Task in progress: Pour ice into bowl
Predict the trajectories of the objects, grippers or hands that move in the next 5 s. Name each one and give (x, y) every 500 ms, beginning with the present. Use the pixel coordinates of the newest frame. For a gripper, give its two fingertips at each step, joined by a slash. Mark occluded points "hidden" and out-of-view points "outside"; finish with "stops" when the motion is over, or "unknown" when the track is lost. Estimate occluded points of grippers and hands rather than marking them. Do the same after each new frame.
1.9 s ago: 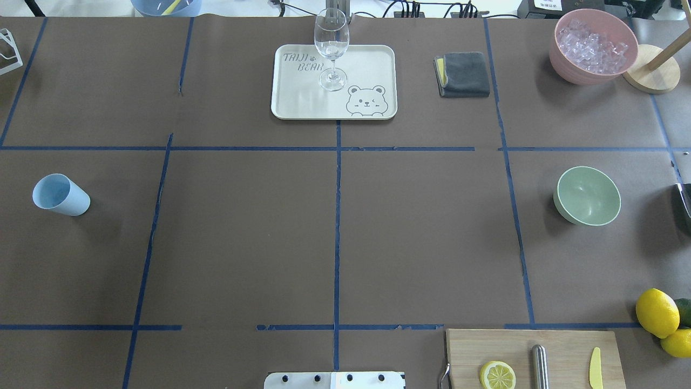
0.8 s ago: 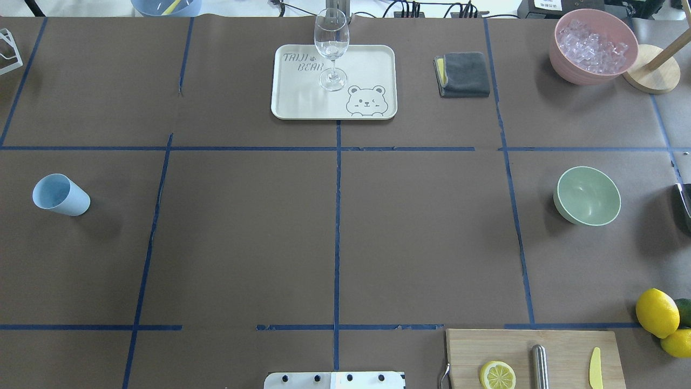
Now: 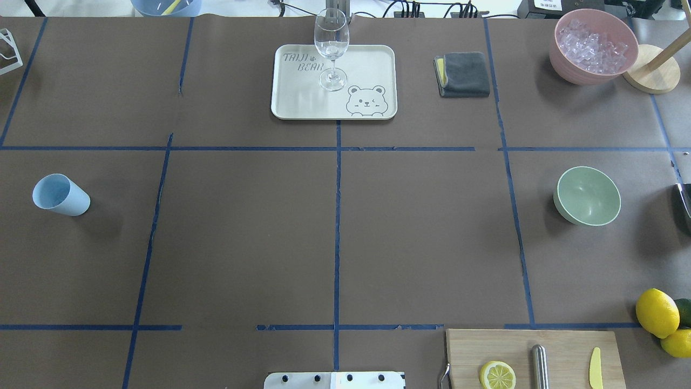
green bowl: (587, 196) (587, 196) (587, 196) (587, 196) (587, 196) (587, 196) (586, 196) (572, 188) (542, 167) (467, 160) (384, 163)
robot's left gripper: outside outside outside outside outside outside outside outside outside/(4, 193) outside/(18, 210) (14, 224)/(55, 222)
robot's right gripper: outside outside outside (653, 177)/outside (619, 194)/(656, 199) (600, 198)/(637, 203) (599, 199)/(624, 203) (602, 201)/(604, 202) (571, 180)/(572, 181) (489, 173)/(491, 174) (407, 176)/(409, 177)

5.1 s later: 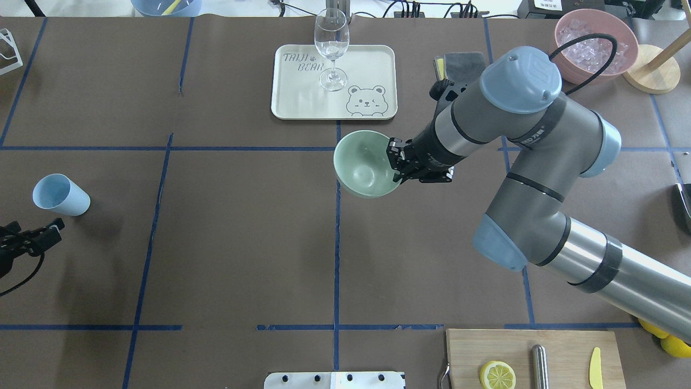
green bowl: (368, 163) (331, 173) (299, 180) (285, 190) (279, 197) (263, 205) (249, 209) stops
light blue cup: (60, 194) (60, 194) (60, 194) (62, 192) (66, 178) (65, 151) (65, 131) (87, 130) (129, 141) (155, 165) (168, 181)
robot's left gripper: (20, 224)/(61, 222) (36, 217)/(76, 215) (44, 209)/(84, 208) (42, 195)/(83, 193) (61, 178)/(92, 177) (60, 147)/(91, 149) (60, 129)/(93, 132) (80, 128)/(112, 133) (129, 139)/(160, 147) (150, 158)/(184, 170) (155, 166)/(187, 182)
robot's right gripper: (395, 178)/(397, 179) (357, 188)/(358, 189) (330, 194)/(332, 195) (317, 203)/(319, 203) (314, 209)/(316, 209) (301, 218)/(303, 219) (279, 220)/(281, 220) (259, 206)/(280, 213) (283, 177)/(324, 194) (343, 182)/(383, 195) (355, 181)/(395, 194)

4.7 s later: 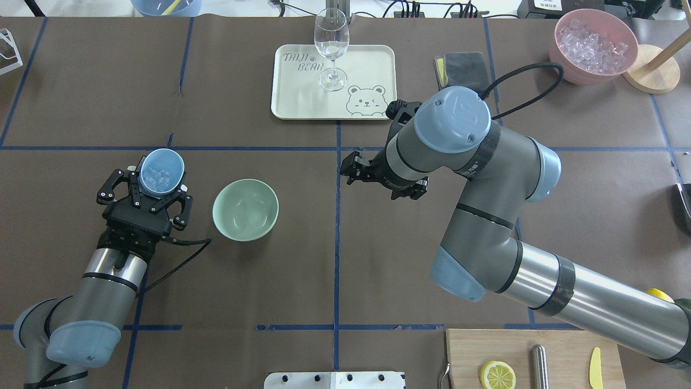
light blue cup: (161, 174) (173, 185) (184, 196) (182, 199) (174, 196) (173, 195) (172, 193) (176, 192) (169, 190) (159, 188) (131, 190)
clear ice cubes: (159, 177) hidden hidden hidden (228, 209) (243, 214) (249, 216) stops
robot's left gripper: (148, 161)/(182, 175) (171, 172)/(200, 187) (182, 179)/(202, 193) (183, 180)/(194, 194) (180, 177)/(182, 189) (181, 176)/(181, 189) (180, 175)/(181, 188) (184, 173)/(187, 187) (187, 171)/(192, 189) (179, 170)/(188, 191) (119, 167)/(138, 192)
robot's right gripper: (350, 181)/(391, 195) (357, 181)/(397, 194) (359, 175)/(399, 189) stops

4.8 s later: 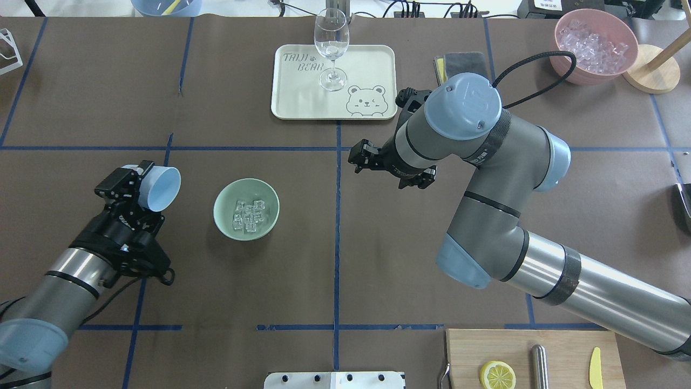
green bowl: (246, 209) (246, 209) (246, 209) (246, 209) (246, 209) (246, 209) (246, 209) (246, 209) (237, 200) (242, 163) (288, 138)
light blue cup: (153, 187) (91, 195) (34, 202) (37, 204) (41, 205) (46, 202) (51, 199) (54, 196) (51, 193) stops
clear ice cubes: (249, 216) (249, 216) (249, 216) (249, 216) (249, 216) (249, 216) (249, 216) (249, 216) (241, 206) (245, 172) (287, 148)
robot's left gripper: (149, 165)/(163, 189) (59, 174)/(87, 199) (24, 187)/(58, 206) (20, 194)/(53, 205) (43, 196)/(71, 200) (54, 193)/(82, 195) (54, 191)/(83, 194) (49, 189)/(78, 191) (45, 187)/(75, 188) (40, 182)/(71, 183) (45, 182)/(76, 183)
robot's right gripper: (358, 169)/(398, 184) (358, 171)/(398, 185) (357, 175)/(397, 189) (352, 181)/(392, 194) (308, 181)/(349, 194) (276, 189)/(317, 201) (259, 202)/(299, 212) (268, 213)/(289, 218) (268, 207)/(270, 207) (274, 176)/(276, 176) (325, 151)/(327, 152)

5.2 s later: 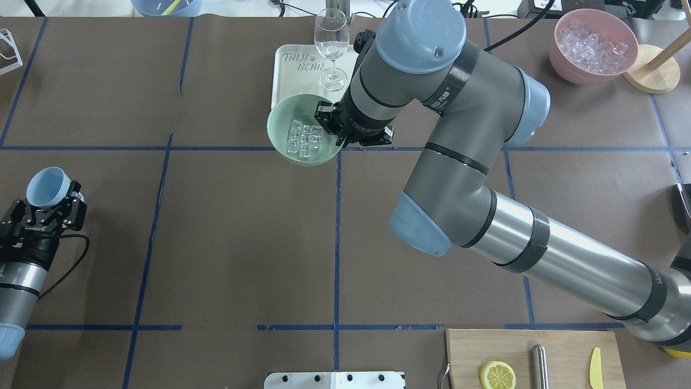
green bowl: (306, 129) (315, 124) (360, 133) (408, 144) (451, 159) (476, 167) (507, 178) (544, 190) (574, 195) (591, 198) (599, 200)
light blue cup: (54, 189) (61, 193) (63, 196) (64, 199) stops
clear ice cubes: (304, 138) (313, 132) (355, 142) (401, 153) (443, 168) (467, 176) (496, 187) (531, 198) (559, 202) (577, 204) (586, 205)
robot's left gripper: (46, 183)/(76, 183) (55, 187)/(84, 187) (55, 189)/(85, 190) (51, 190)/(86, 191) (43, 187)/(84, 189) (39, 180)/(81, 183) (28, 172)/(72, 176) (14, 141)/(61, 149) outside/(43, 123) outside/(11, 108) outside
robot's right gripper: (339, 143)/(341, 143) (350, 136)/(352, 137) (370, 136)/(372, 137) (434, 149)/(436, 149) (482, 167)/(484, 168) (507, 173)/(509, 173) (533, 180)/(535, 180) (571, 193)/(573, 192) (600, 194)/(602, 194) (614, 199)/(616, 199) (628, 198)/(653, 197)

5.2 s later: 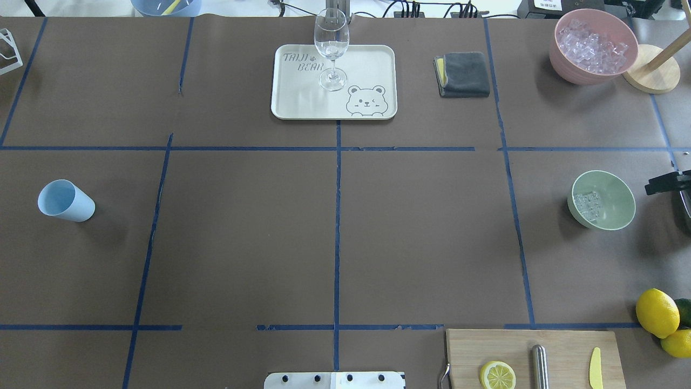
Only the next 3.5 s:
robot's right gripper: (649, 190)/(688, 186) outside outside outside outside outside outside outside

